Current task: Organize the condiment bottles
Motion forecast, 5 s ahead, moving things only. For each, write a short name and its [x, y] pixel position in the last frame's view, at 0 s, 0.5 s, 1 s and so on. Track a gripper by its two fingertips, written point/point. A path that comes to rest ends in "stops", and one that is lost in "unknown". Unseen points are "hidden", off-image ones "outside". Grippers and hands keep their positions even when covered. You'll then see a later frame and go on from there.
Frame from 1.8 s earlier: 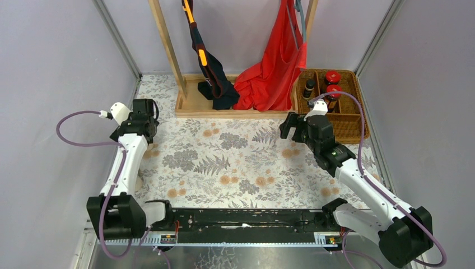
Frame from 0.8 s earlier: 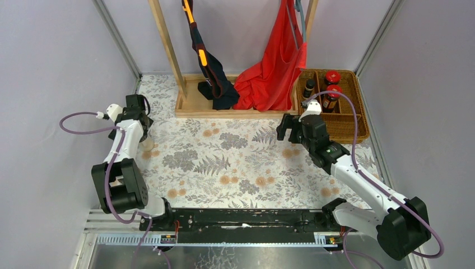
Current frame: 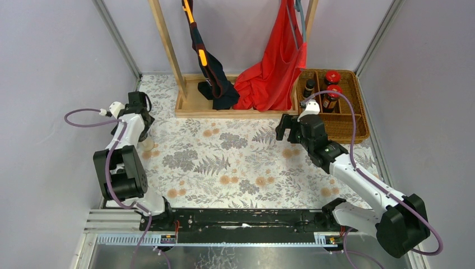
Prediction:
black-lidded jar of white powder: [145, 140] [145, 140] [146, 140] [156, 136] [168, 131] hidden hidden hidden [242, 146] stops
left gripper: [129, 134]/[148, 137] [132, 135]/[150, 138] [136, 135]/[150, 138] [146, 131]/[161, 134] [172, 124]/[187, 129] [202, 125]/[216, 133] [228, 132]/[237, 144] [237, 135]/[244, 149] [238, 136]/[245, 150] stops

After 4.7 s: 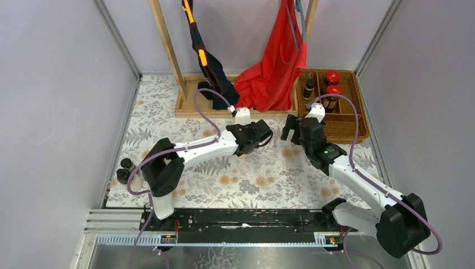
black-lidded jar of white powder: [242, 146] [242, 146] [242, 146] [242, 146] [242, 146] [242, 146] [242, 146] [242, 146] [244, 145] hidden [308, 123]
left gripper: [238, 136]/[245, 151] [237, 133]/[246, 154] [217, 117]/[239, 136] [172, 130]/[204, 117] [163, 133]/[196, 115] [161, 135]/[194, 116] stops
right gripper: [283, 139]/[295, 143] [283, 139]/[295, 143] [282, 140]/[293, 143] [257, 147]/[269, 146] [240, 148]/[253, 147] [236, 153]/[251, 148] [235, 154]/[251, 149] [236, 153]/[250, 148] [238, 154]/[252, 148] [261, 141]/[275, 139] [290, 129]/[306, 129]

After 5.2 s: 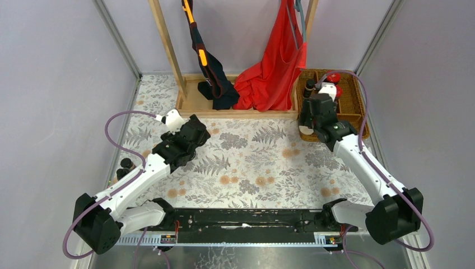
left gripper: [163, 137]/[194, 117] [163, 137]/[195, 117] [163, 137]/[195, 117] [163, 137]/[195, 117] [163, 137]/[195, 117] [164, 137]/[196, 117] [162, 138]/[193, 119] [147, 140]/[176, 127] [133, 142]/[159, 136] [118, 143]/[142, 144] [104, 145]/[125, 153]
right gripper: [301, 125]/[316, 126] [308, 122]/[323, 125] [306, 121]/[321, 125] [305, 121]/[321, 125] [304, 121]/[320, 125] [303, 118]/[320, 124] [300, 116]/[318, 124] [292, 124]/[309, 129] [283, 132]/[299, 135] [275, 139]/[290, 141] [267, 147]/[281, 146]

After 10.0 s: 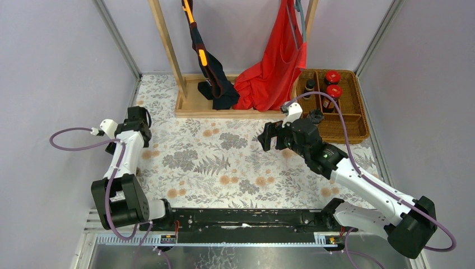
small black-capped spice bottle: [131, 166] [131, 166] [131, 166] [131, 166] [131, 166] [131, 166] [131, 166] [138, 161] [160, 144] hidden hidden
left gripper: [106, 150]/[125, 158] [105, 154]/[124, 162] [107, 158]/[127, 165] [114, 160]/[132, 166] [117, 161]/[134, 166] [120, 161]/[133, 166] [122, 162]/[132, 166] [130, 156]/[140, 160] [153, 139]/[164, 143] [196, 134]/[204, 141] [226, 131]/[231, 141]

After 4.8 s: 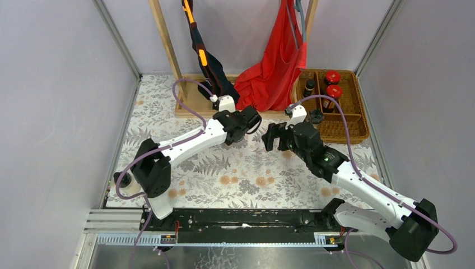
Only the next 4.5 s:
left gripper: [226, 131]/[231, 140] [228, 133]/[233, 143] [228, 135]/[233, 145] [227, 135]/[234, 147] [219, 130]/[230, 142] [206, 122]/[224, 132] [181, 122]/[211, 112] [170, 132]/[206, 119] [165, 135]/[201, 119] [163, 137]/[199, 118]
right gripper: [268, 150]/[281, 150] [268, 149]/[281, 149] [268, 149]/[281, 149] [268, 150]/[281, 149] [267, 150]/[280, 149] [266, 149]/[279, 149] [262, 150]/[274, 150] [248, 146]/[261, 145] [229, 146]/[241, 144] [225, 152]/[238, 148]

